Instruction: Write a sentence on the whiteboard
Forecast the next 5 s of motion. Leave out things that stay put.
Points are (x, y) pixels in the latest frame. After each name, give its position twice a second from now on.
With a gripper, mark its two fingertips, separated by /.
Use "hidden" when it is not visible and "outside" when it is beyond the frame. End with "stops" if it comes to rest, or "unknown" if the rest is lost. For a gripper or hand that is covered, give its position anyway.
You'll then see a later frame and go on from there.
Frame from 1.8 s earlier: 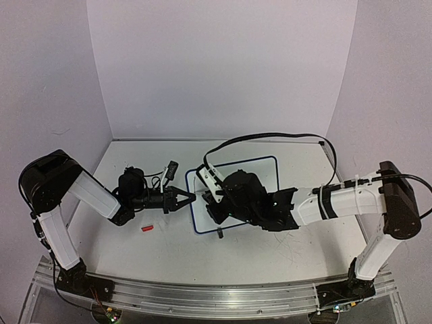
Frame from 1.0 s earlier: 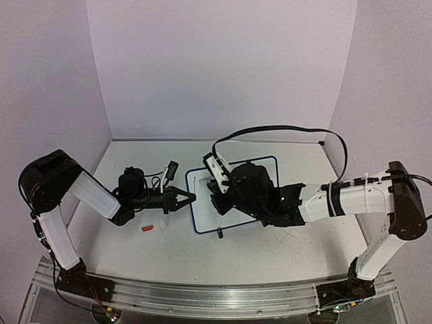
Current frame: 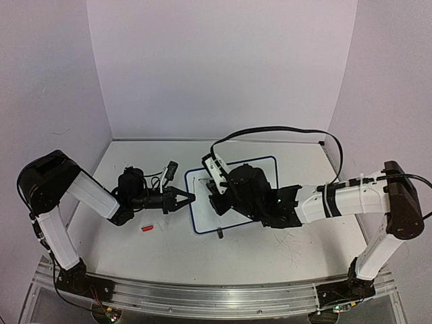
white marker with red tip: (209, 184) (206, 189) (206, 192) (209, 194) (213, 188) (214, 188) (214, 189) (215, 189) (216, 187) stops
right gripper: (206, 185)/(209, 181) (203, 190)/(206, 186) (203, 193)/(206, 190) (207, 194)/(210, 191) (210, 188)/(213, 184) (211, 188)/(214, 185) (211, 190)/(214, 186) (212, 189)/(216, 185) (213, 187)/(217, 183) stops

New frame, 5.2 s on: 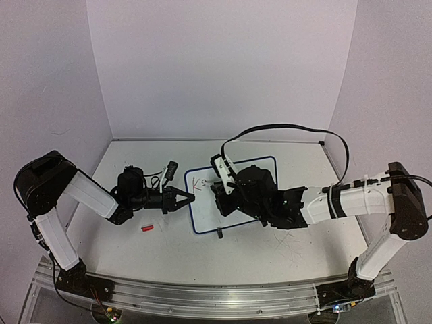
white marker with red tip: (213, 186) (215, 192) (220, 188) (225, 184) (222, 189) (223, 187) (224, 185) (224, 183) (222, 183) (221, 186) (225, 189)
right gripper: (210, 187)/(213, 184) (212, 193)/(215, 189) (217, 189)/(221, 185) (223, 185)/(226, 181) (219, 190)/(222, 186) (219, 188)/(223, 184) (221, 186)/(225, 182) (222, 184)/(225, 180) (219, 184)/(223, 180) (218, 187)/(222, 184) (222, 190)/(225, 186)

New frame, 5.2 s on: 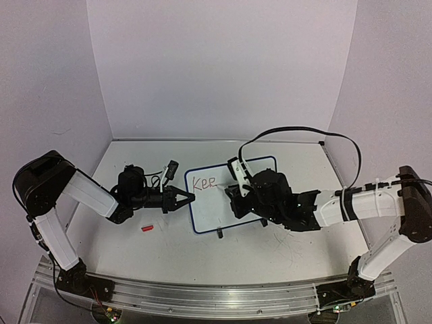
white marker with red tip: (227, 190) (230, 183) (229, 183) (229, 183) (228, 184) (229, 189) (229, 196) (229, 186) (230, 183) stops
right gripper: (224, 190)/(227, 187) (227, 184)/(231, 180) (226, 184)/(229, 180) (226, 183)/(229, 180) (225, 184)/(229, 181) (225, 190)/(229, 186) (226, 197)/(229, 193) (226, 186)/(229, 183) (227, 184)/(230, 180) stops

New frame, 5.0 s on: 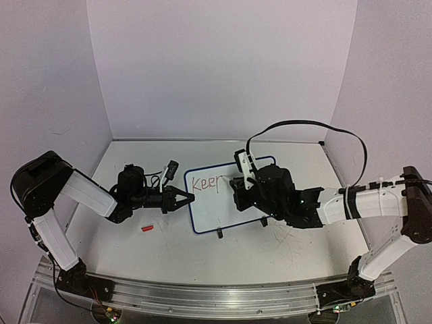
white marker with red tip: (232, 182) (232, 183) (231, 187) (233, 185) (238, 177) (247, 168) (257, 166) (252, 172) (246, 177) stops
right gripper: (229, 182)/(232, 179) (229, 184)/(233, 180) (228, 188)/(232, 185) (230, 185)/(233, 182) (235, 177)/(238, 174) (243, 168)/(247, 165) (254, 166)/(257, 163) (248, 172)/(252, 168) (243, 177)/(246, 173) stops

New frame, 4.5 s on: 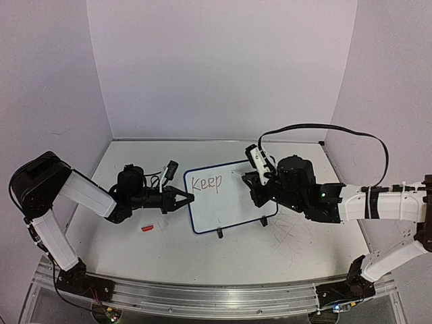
right gripper: (242, 178)/(245, 173) (240, 178)/(244, 174) (239, 178)/(243, 174) (240, 176)/(244, 172) (240, 178)/(244, 175) (240, 183)/(244, 179) (240, 187)/(244, 183) (240, 183)/(244, 180) (239, 183)/(243, 179) (242, 179)/(245, 175) (245, 176)/(248, 172)

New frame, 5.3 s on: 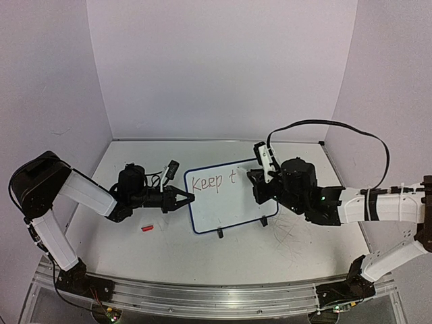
white marker with red tip: (250, 174) (249, 174) (248, 174) (248, 176) (248, 181) (248, 185) (248, 184) (248, 181) (249, 178) (251, 181) (251, 184)
right gripper: (246, 174)/(250, 170) (246, 174)/(249, 170) (245, 174)/(248, 171) (245, 176)/(248, 172) (245, 181)/(248, 178) (245, 186)/(248, 183) (245, 185)/(249, 181) (245, 181)/(249, 178) (246, 178)/(249, 175) (248, 181)/(251, 178) (248, 185)/(252, 181)

